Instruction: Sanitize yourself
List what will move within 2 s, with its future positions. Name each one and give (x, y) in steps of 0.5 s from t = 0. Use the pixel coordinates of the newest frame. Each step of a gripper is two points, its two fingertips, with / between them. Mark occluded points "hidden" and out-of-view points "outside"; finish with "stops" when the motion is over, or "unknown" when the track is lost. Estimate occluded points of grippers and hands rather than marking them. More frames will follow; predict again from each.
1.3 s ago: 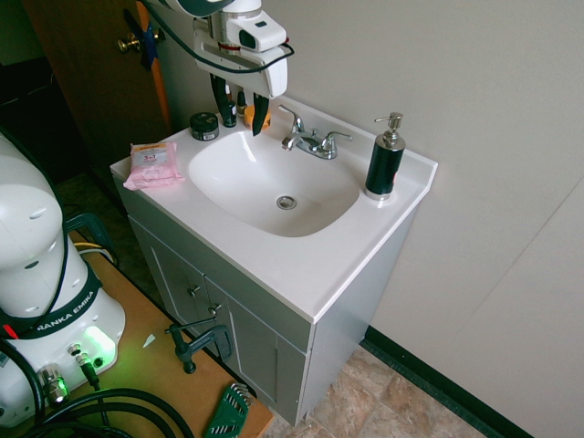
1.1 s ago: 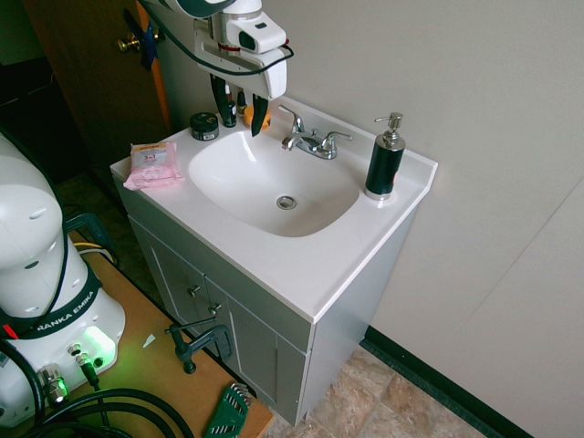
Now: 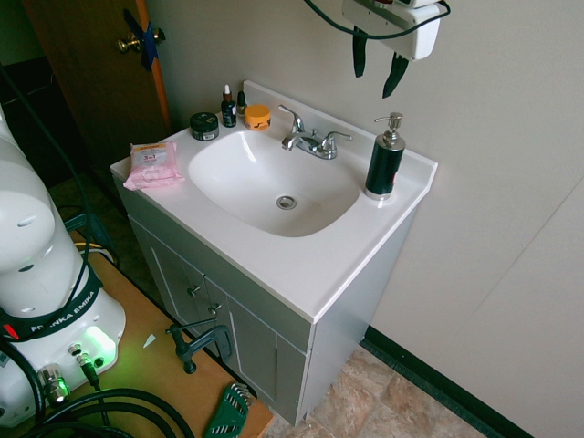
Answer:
gripper: (386, 92)/(361, 73) (400, 106)/(378, 87) (399, 102)/(389, 93) (402, 110)/(399, 108) (397, 117)/(397, 117)

